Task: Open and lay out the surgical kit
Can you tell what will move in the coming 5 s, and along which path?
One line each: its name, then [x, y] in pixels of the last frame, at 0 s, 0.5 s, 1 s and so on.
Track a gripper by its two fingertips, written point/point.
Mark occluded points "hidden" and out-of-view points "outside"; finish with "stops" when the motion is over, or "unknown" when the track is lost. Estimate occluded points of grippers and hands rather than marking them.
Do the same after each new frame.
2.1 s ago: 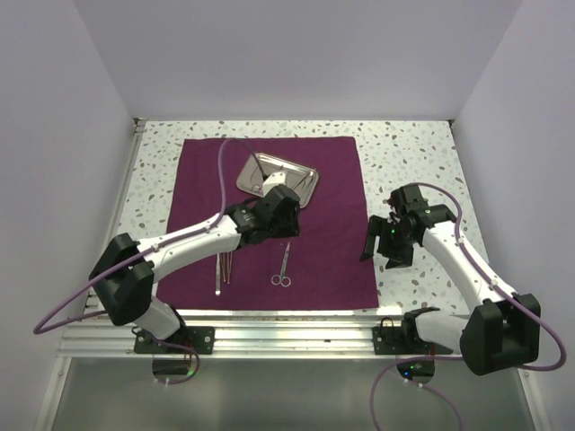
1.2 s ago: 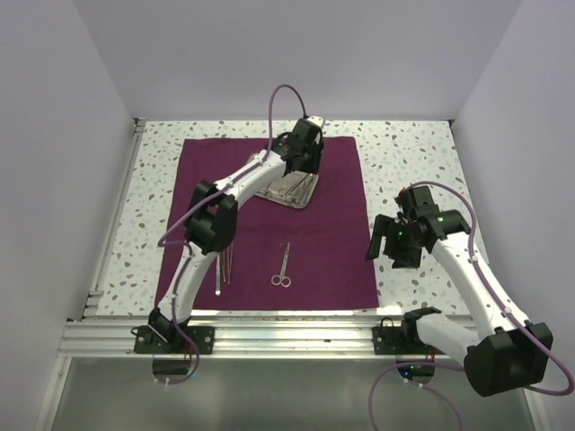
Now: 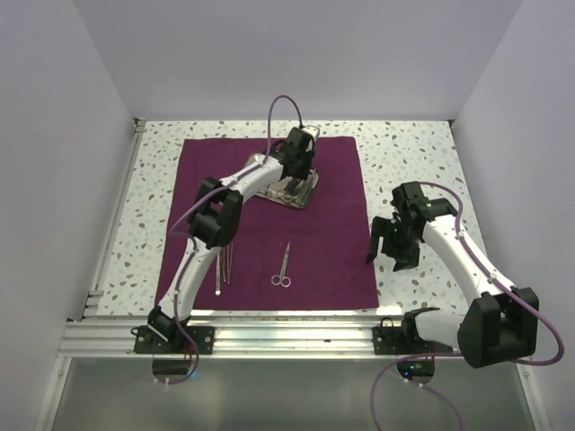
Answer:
steel scissors: [295, 188] [293, 187] [282, 185] [271, 200] [269, 259] stops
robot's left gripper: [298, 173]/[305, 175] [302, 172]/[302, 172] [288, 165]/[288, 165] [281, 175]/[281, 175] [278, 238]/[278, 238] [280, 198]/[290, 199] [274, 160]/[282, 163] [276, 163]/[284, 166] [276, 164]/[280, 166] stops
robot's right gripper: [368, 261]/[393, 269] [368, 261]/[393, 268] [364, 254]/[389, 261] [361, 254]/[385, 260] [360, 260]/[383, 267] [361, 261]/[385, 268] [359, 254]/[384, 262] [360, 249]/[385, 256] [360, 247]/[385, 254] [359, 247]/[384, 253] [355, 241]/[379, 247]

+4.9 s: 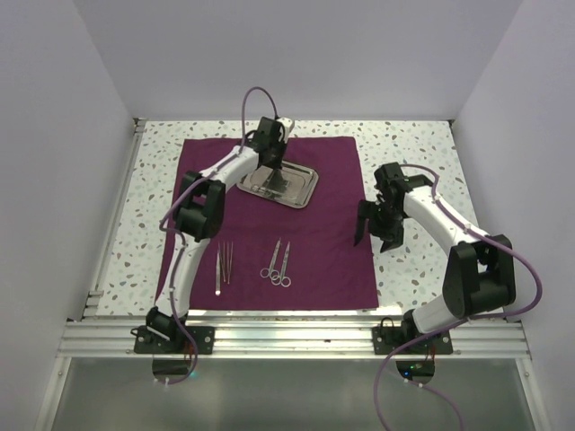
ring-handled steel forceps: [267, 181] [263, 186] [261, 186] [263, 234] [272, 250] [278, 258] stops
robot's left gripper: [278, 166]/[278, 166] [271, 170]/[271, 170] [265, 150]/[265, 150] [275, 218]/[275, 218] [278, 225]/[278, 225] [287, 201]/[294, 201] [311, 165]/[318, 166] [304, 169]/[311, 171] [306, 175]/[307, 175] [307, 175]/[307, 175] [297, 165]/[297, 165]
robot's right gripper: [356, 244]/[380, 250] [353, 239]/[376, 245] [351, 243]/[374, 250] [353, 243]/[377, 250] [355, 253]/[378, 260] [355, 250]/[378, 257] [364, 243]/[390, 249] stops

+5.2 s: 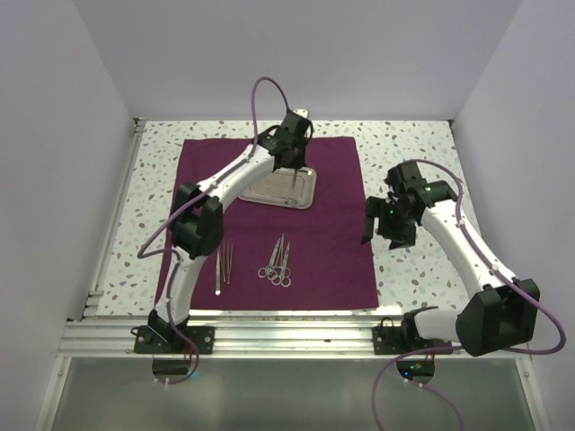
flat steel tweezers: [294, 183] [314, 226] [333, 261] stops
robot's left gripper: [299, 165]/[299, 165] [330, 236]/[330, 236] [322, 242]/[340, 243] [274, 176]/[293, 174] [230, 190]/[248, 190] [220, 193]/[238, 192] [211, 203]/[229, 201] [200, 208]/[218, 205] [202, 207]/[220, 205] stops
robot's right gripper: [363, 241]/[389, 247] [369, 242]/[396, 249] [369, 249]/[396, 256] [332, 169]/[357, 178] [296, 162]/[313, 168] [299, 173]/[310, 175] [301, 176]/[308, 177] [305, 179]/[305, 179] [306, 182]/[306, 182] [310, 177]/[310, 177] [294, 191]/[307, 192]

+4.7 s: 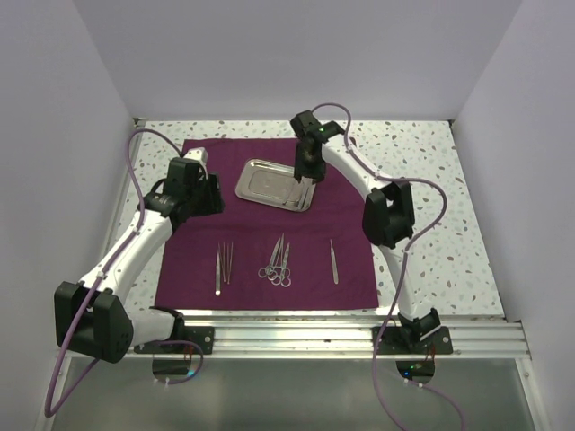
slim steel scalpel handle: [303, 192] [303, 192] hidden hidden hidden [300, 193] [316, 206] [323, 219] stops
robot's left gripper: [206, 207]/[222, 205] [205, 209]/[221, 207] [204, 212]/[221, 210] [203, 213]/[220, 211] [205, 214]/[222, 213] [209, 214]/[225, 212] [213, 211]/[229, 210] [240, 179]/[256, 179] [275, 164]/[291, 165] [286, 173]/[299, 175] [291, 170]/[297, 171]
robot's right gripper: [300, 182]/[312, 183] [292, 198]/[304, 199] [291, 205]/[302, 206] [297, 205]/[302, 205] [299, 205]/[301, 205] [302, 200]/[302, 200] [315, 200]/[315, 200] [343, 261]/[343, 261] [333, 259]/[353, 261] [344, 258]/[367, 261] [344, 250]/[368, 253]

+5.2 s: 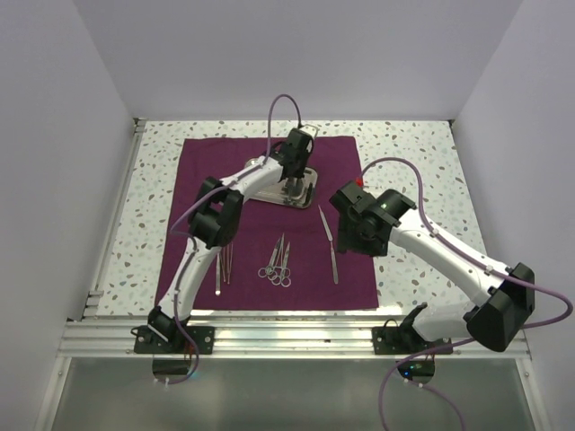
slim steel scalpel handle: hidden hidden [292, 186] [309, 213] [327, 252] [327, 262] [324, 268] stops
robot's left gripper: [295, 171]/[299, 173] [302, 174]/[302, 174] [298, 172]/[298, 172] [299, 165]/[299, 165] [332, 235]/[332, 235] [325, 245]/[334, 244] [328, 213]/[334, 212] [321, 216]/[327, 216] [322, 218]/[329, 218] [325, 219]/[325, 219] [330, 222]/[330, 222]
robot's right gripper: [345, 251]/[369, 253] [354, 251]/[380, 255] [356, 250]/[382, 253] [360, 252]/[386, 255] [374, 264]/[401, 269] [379, 270]/[406, 275] [378, 269]/[405, 274] [376, 268]/[405, 270] [375, 265]/[405, 267] [378, 263]/[408, 264] [384, 260]/[415, 262]

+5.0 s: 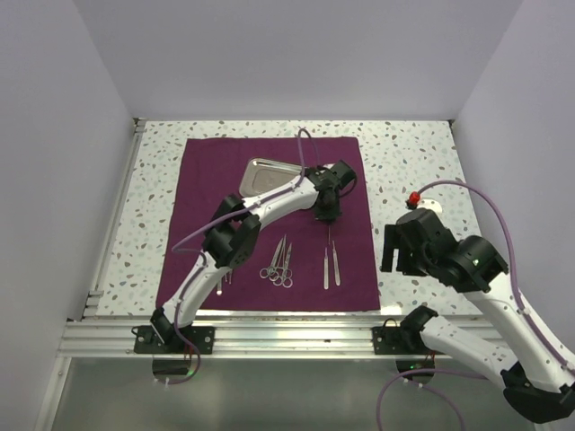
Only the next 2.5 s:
slim steel scalpel handle: [329, 227] [334, 233] [335, 253] [331, 267] stops
robot's left gripper: [330, 222]/[330, 222] [335, 223]/[335, 223] [336, 254]/[336, 254] [328, 254]/[337, 254] [300, 221]/[311, 224] [191, 207]/[227, 204]
robot's right gripper: [384, 260]/[415, 262] [390, 259]/[420, 264] [389, 268]/[416, 275] [390, 271]/[415, 279] [397, 254]/[428, 257] [401, 231]/[435, 229]

